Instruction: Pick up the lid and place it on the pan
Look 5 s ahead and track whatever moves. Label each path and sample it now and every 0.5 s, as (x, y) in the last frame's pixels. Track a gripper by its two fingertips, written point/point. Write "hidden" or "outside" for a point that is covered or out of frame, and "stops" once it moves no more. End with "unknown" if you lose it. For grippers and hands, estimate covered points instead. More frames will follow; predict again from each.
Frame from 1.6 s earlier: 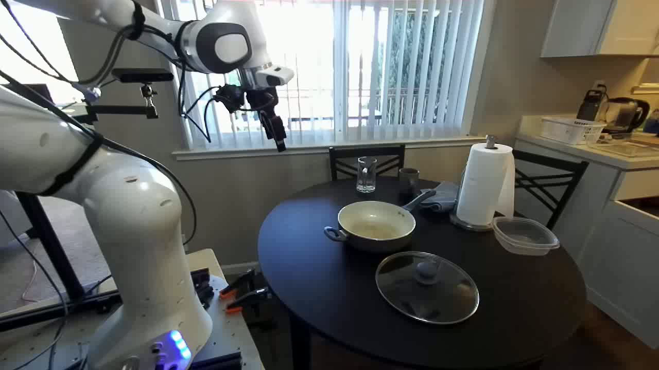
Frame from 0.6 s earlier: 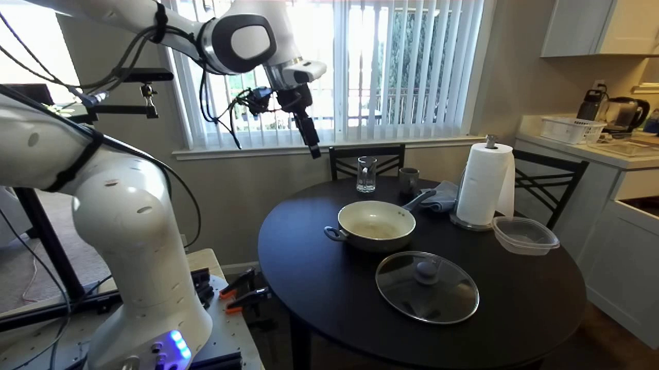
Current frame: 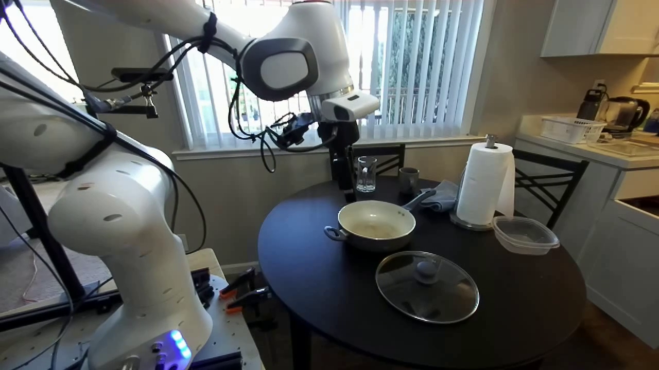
gripper: (352, 201)/(353, 181) (359, 199)/(360, 179) (394, 205)/(385, 184) (431, 241)/(408, 221) (441, 252)/(418, 235) (448, 269)/(426, 251) (436, 266)/(419, 248) (434, 279)/(419, 259) (434, 285)/(421, 262) (437, 281)/(425, 259) (431, 281)/(419, 259)

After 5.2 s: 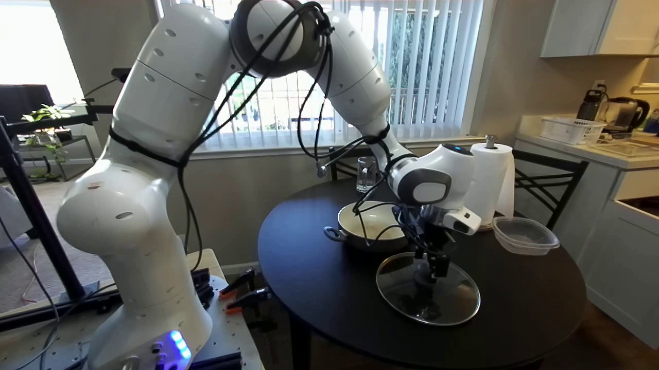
glass lid: (428, 288) (428, 288) (429, 289) (439, 284) (449, 253) (439, 223) (420, 207) (404, 210) (393, 213) (382, 218) (382, 217)
gripper: (431, 282)/(419, 260) (432, 284)/(422, 265) (431, 282)/(424, 268) (439, 282)/(431, 268) (456, 244)/(444, 234) (444, 205)/(431, 198) (425, 200)/(413, 194) (409, 201)/(396, 196) (398, 205)/(385, 201) (387, 211)/(374, 207) (388, 208)/(375, 204)

